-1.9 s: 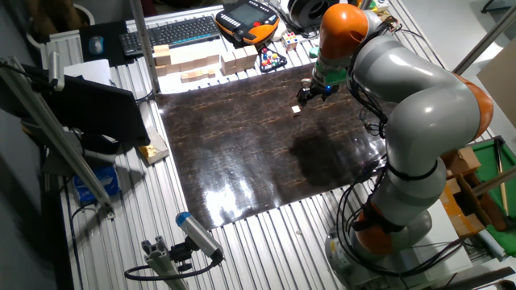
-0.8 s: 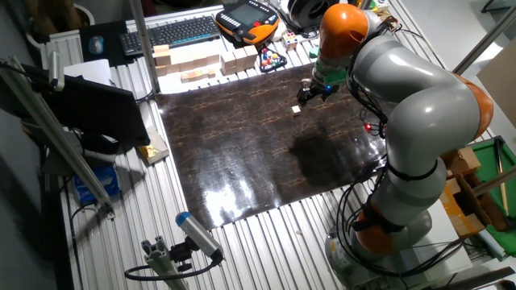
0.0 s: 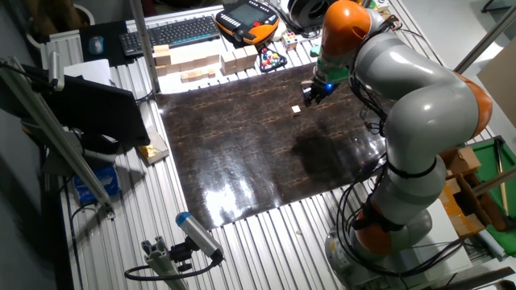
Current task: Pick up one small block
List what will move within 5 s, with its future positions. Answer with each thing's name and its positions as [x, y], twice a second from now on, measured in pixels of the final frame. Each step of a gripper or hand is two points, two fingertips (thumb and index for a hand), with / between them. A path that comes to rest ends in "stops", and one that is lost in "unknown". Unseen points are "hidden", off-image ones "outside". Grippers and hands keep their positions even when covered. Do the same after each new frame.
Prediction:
robot gripper: [308, 106]/[318, 103] [310, 106]/[313, 105] [308, 106]/[310, 105] [304, 107]/[306, 106] [301, 107]/[304, 107] [300, 108]/[302, 107] stops

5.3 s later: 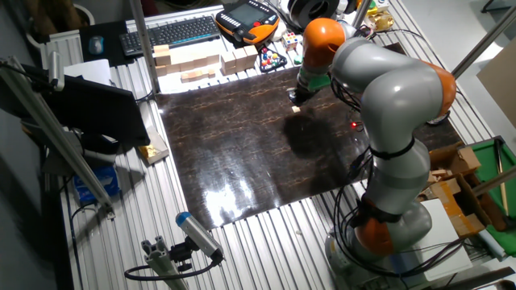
robot gripper: [297, 106]/[299, 106] [295, 106]/[300, 105] [291, 108]/[304, 104] [288, 110]/[307, 105] [287, 114]/[306, 108] [287, 115]/[305, 110] [289, 114]/[304, 110] [291, 114]/[302, 110] [292, 113]/[302, 110] [294, 111]/[304, 108] [296, 108]/[305, 105]

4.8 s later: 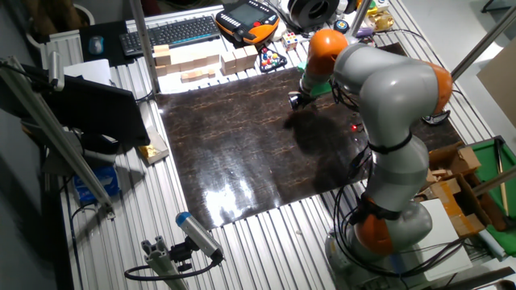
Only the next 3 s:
small wooden block: [301, 106] [301, 103] [302, 99] [305, 97] stops
robot gripper: [296, 109]/[305, 106] [296, 106]/[305, 103] [298, 101]/[306, 99] [300, 99]/[309, 97] stops
human hand: outside outside outside outside [187, 4]/[189, 10] [192, 9]/[192, 17] [198, 14]/[197, 22]

